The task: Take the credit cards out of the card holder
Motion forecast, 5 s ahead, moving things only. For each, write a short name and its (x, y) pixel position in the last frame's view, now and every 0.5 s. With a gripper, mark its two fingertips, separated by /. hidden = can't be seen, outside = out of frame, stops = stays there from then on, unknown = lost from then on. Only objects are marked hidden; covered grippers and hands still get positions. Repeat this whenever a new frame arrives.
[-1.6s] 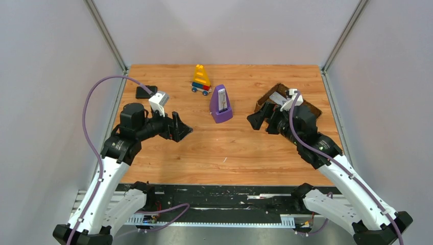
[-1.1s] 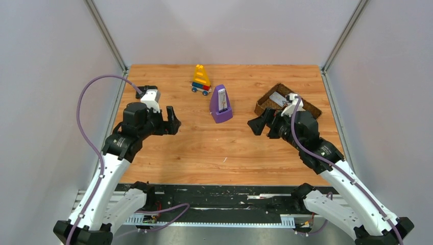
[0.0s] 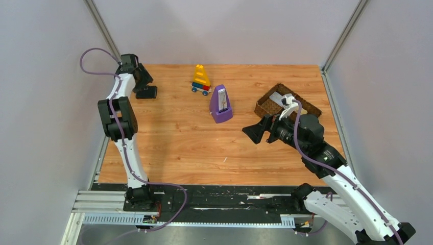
black card holder: (146, 92) (150, 99) (156, 109) (177, 131) (189, 143) (190, 143) (197, 146) (214, 154) (225, 161) (226, 161) (230, 158)
robot's left gripper: (140, 88)/(150, 80) (144, 89)/(152, 83) (156, 105)/(165, 101) (181, 126)/(190, 123) (182, 134)/(193, 132) (179, 142)/(188, 140) (186, 145)/(193, 144) (209, 160)/(215, 159) (217, 165)/(223, 163) stops
robot's right gripper: (244, 128)/(258, 123) (242, 127)/(258, 122) (248, 127)/(263, 121) (250, 134)/(264, 128) (246, 137)/(258, 134) (236, 142)/(244, 143) (234, 142)/(242, 143) (233, 150)/(240, 152) (235, 164)/(241, 166) (233, 165)/(239, 167) (232, 166)/(235, 167)

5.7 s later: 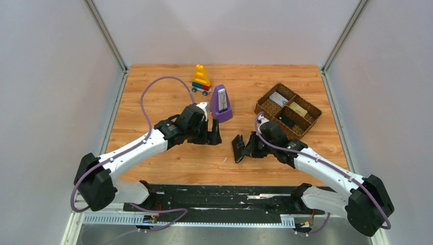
black card holder: (238, 149) (239, 154) (232, 159) (230, 161) (230, 161) (230, 161) (228, 161) stops
robot's left gripper: (203, 140)/(221, 140) (167, 133)/(188, 133) (165, 137)/(186, 138) (195, 153)/(209, 155) (215, 164)/(227, 166) (218, 161)/(228, 162) (218, 160)/(228, 161) (219, 160)/(228, 161) (222, 159)/(224, 160) (222, 158)/(222, 158) (220, 155)/(229, 156)
robot's right gripper: (243, 153)/(243, 153) (233, 161)/(233, 161) (225, 167)/(228, 166) (236, 158)/(240, 158) (234, 160)/(238, 160) stops

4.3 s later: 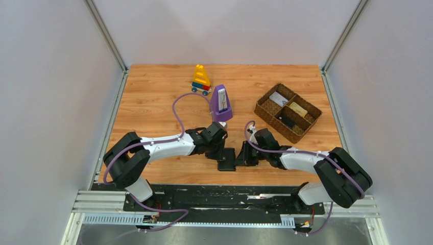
robot's left gripper: (223, 159)/(223, 159) (219, 155)/(226, 156) (221, 156)/(229, 157) (225, 156)/(225, 156) (224, 156)/(224, 156) (221, 157)/(221, 157) (223, 155)/(223, 155) (227, 152)/(227, 152) (228, 152)/(228, 152) (221, 155)/(221, 155) (210, 160)/(210, 160)
robot's right gripper: (233, 164)/(234, 164) (233, 162)/(235, 163) (233, 161)/(235, 161) (233, 161)/(234, 161) (233, 161)/(233, 161) (233, 160)/(233, 160) (232, 158)/(238, 158) (232, 157)/(239, 158) (230, 158)/(237, 159) (233, 157)/(238, 157) (238, 157)/(244, 157)

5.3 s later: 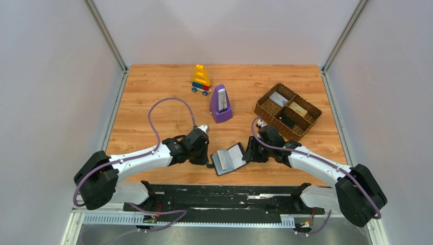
robot's right gripper: (243, 159)/(248, 159) (236, 145)/(241, 145) (220, 157)/(227, 157) (221, 160)/(230, 159) (230, 157)/(237, 157) (237, 155)/(243, 155) (226, 148)/(231, 148) (212, 159)/(217, 158) (213, 159)/(218, 159) (215, 159)/(224, 158) (218, 158)/(229, 157)

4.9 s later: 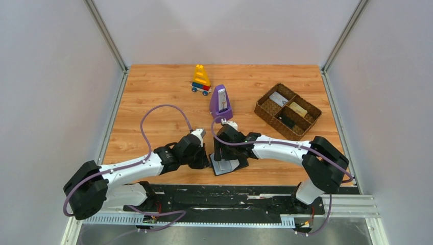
robot's right gripper: (216, 158)/(227, 157) (235, 157)/(243, 156) (238, 157)/(244, 157) (234, 152)/(241, 152) (223, 151)/(233, 150) (218, 161)/(228, 160) (216, 163)/(227, 162) (216, 164)/(228, 163) stops

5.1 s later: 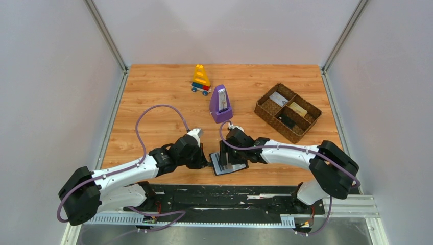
robot's left gripper: (208, 164)/(208, 164) (208, 164)/(208, 164) (208, 164)/(208, 164) (208, 164)/(208, 164) (208, 164)/(208, 164) (208, 164)/(208, 164) (208, 163)/(208, 163) (202, 161)/(206, 161) (216, 158)/(220, 158) (223, 159)/(227, 158) (225, 157)/(229, 156)
robot's right gripper: (220, 163)/(231, 162) (220, 162)/(232, 161) (223, 161)/(235, 160) (224, 160)/(237, 159) (225, 160)/(240, 158) (227, 158)/(245, 155) (225, 160)/(240, 156) (223, 162)/(229, 160) (234, 154)/(238, 154) (236, 156)/(237, 156) (237, 160)/(238, 160)

